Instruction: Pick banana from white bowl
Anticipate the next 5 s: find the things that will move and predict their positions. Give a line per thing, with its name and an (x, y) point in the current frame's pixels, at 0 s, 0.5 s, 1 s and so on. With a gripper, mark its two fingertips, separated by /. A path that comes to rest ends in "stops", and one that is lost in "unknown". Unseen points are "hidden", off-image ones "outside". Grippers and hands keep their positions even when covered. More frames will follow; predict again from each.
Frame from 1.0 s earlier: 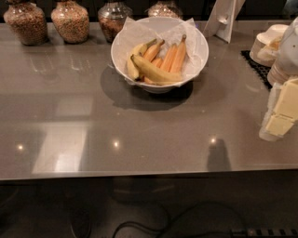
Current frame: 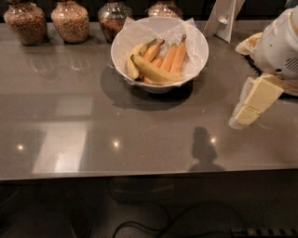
robot gripper: (235, 125)/(239, 49) (202, 106)/(215, 38) (174, 93)/(192, 29) (171, 93)/(188, 31) (163, 89)/(180, 34) (158, 79)/(165, 53) (159, 73)/(161, 65) (154, 84)/(161, 55) (154, 86)/(162, 53) (153, 85)/(162, 55) (153, 83)/(161, 56)

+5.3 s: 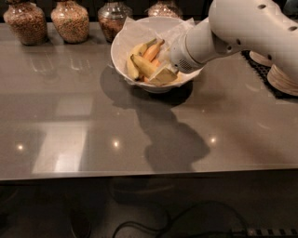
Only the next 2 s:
yellow banana: (155, 72) (155, 72) (156, 72) (158, 67) (160, 55)
robot gripper: (153, 82)/(160, 58) (151, 82)/(159, 62) (151, 82)/(158, 64) (153, 77)/(160, 60) (156, 66)/(163, 48)

